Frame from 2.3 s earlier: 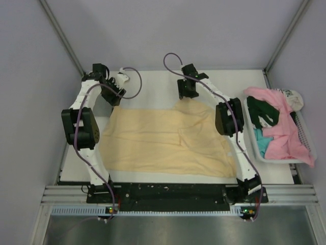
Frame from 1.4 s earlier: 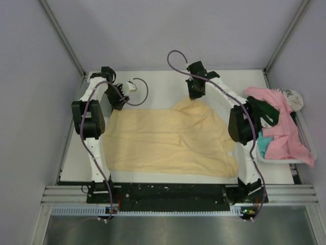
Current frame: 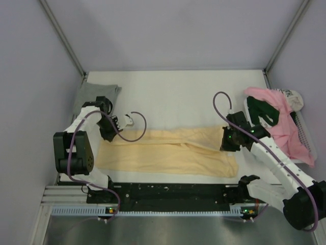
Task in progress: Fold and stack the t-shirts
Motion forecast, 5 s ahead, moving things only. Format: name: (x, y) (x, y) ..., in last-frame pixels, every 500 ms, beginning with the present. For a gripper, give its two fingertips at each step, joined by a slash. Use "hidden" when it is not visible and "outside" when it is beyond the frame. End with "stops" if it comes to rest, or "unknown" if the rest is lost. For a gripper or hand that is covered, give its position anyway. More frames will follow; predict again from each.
robot's left gripper: (111, 141)/(111, 141) (103, 143)/(104, 147) (122, 131)/(124, 135) (180, 137)/(181, 143) (195, 128)/(197, 134) (201, 134)/(202, 138) (201, 138)/(201, 138) (191, 151)/(191, 151) (184, 160)/(183, 163) (181, 153)/(179, 158) (132, 135)/(136, 139)
robot's right gripper: (221, 149)/(222, 149) (218, 156)/(224, 157) (221, 150)/(227, 152) (217, 158)/(222, 161) (218, 159)/(219, 159) (218, 159)/(219, 160) (219, 159)/(219, 159) (215, 168)/(215, 168) (214, 166)/(220, 168) (224, 143)/(231, 146) (220, 129)/(223, 130)

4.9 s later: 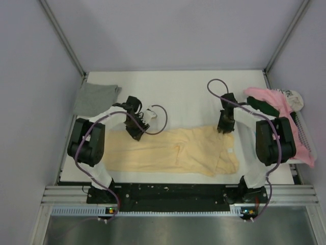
pale yellow t-shirt: (168, 151) (166, 140) (166, 138) (171, 133) (175, 127) (177, 124) (178, 124) (180, 123) (181, 122) (182, 124) (186, 118)
robot's left gripper: (137, 135)/(140, 139) (121, 136)/(125, 140) (106, 131)/(110, 135) (104, 137)/(109, 140) (125, 141)/(128, 145) (137, 150)/(138, 156) (146, 157)/(145, 166) (146, 160)/(139, 176) (146, 164)/(142, 173) (147, 169)/(147, 169) (159, 155)/(159, 155)
robot's right gripper: (220, 132)/(223, 132) (216, 107)/(219, 107) (211, 118)/(213, 118) (218, 121)/(218, 121) (216, 103)/(219, 103) (207, 97)/(211, 98) (199, 89)/(208, 88) (187, 172)/(185, 152) (186, 184)/(182, 174) (184, 181)/(184, 180) (196, 157)/(196, 156)

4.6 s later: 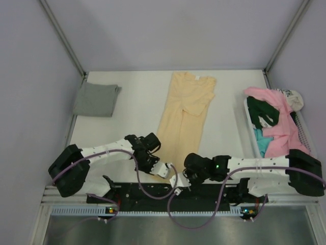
pale yellow t-shirt: (183, 124) (186, 116) (186, 112) (186, 110) (186, 111) (186, 115) (186, 118) (184, 126) (182, 134) (181, 137) (183, 134)
robot's left gripper: (148, 173)/(148, 173) (161, 144)/(161, 144) (168, 117)/(168, 117) (163, 101)/(168, 107) (163, 109)/(164, 119) (165, 133)/(162, 145) (163, 139)/(163, 139) (149, 159)/(149, 159) (152, 137)/(152, 137) (165, 110)/(165, 110) (161, 105)/(165, 110)
robot's right gripper: (187, 180)/(187, 179) (199, 147)/(199, 147) (202, 121)/(203, 121) (207, 110)/(212, 109) (197, 134)/(201, 123) (199, 149)/(198, 142) (202, 147)/(202, 147) (197, 164)/(197, 164) (202, 143)/(203, 143) (208, 121)/(208, 121) (210, 118)/(213, 116)

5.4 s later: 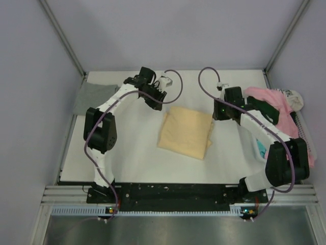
pale yellow t-shirt: (186, 133) (186, 132) (186, 130) (186, 130) (186, 129) (182, 128) (159, 118) (135, 109) (116, 100) (108, 95) (102, 91)
robot's left gripper: (160, 108)/(162, 110) (176, 112)/(178, 112) (167, 105)/(169, 106) (174, 125)/(175, 126) (166, 131)/(169, 133) (162, 124)/(168, 125) (169, 125)/(169, 125) (129, 105)/(129, 105) (101, 88)/(101, 88) (91, 83)/(91, 83) (83, 79)/(83, 79)
robot's right gripper: (213, 117)/(217, 116) (206, 122)/(206, 122) (207, 117)/(207, 117) (201, 135)/(201, 135) (204, 141)/(205, 142) (203, 133)/(211, 135) (204, 131)/(220, 133) (209, 132)/(226, 133) (210, 134)/(227, 134) stops

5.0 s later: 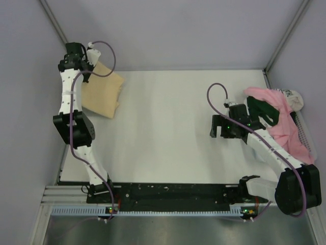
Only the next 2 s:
robot's left gripper: (83, 79)/(83, 79) (62, 87)/(78, 92) (92, 99)/(108, 106) (119, 131)/(132, 139) (117, 127)/(131, 133)

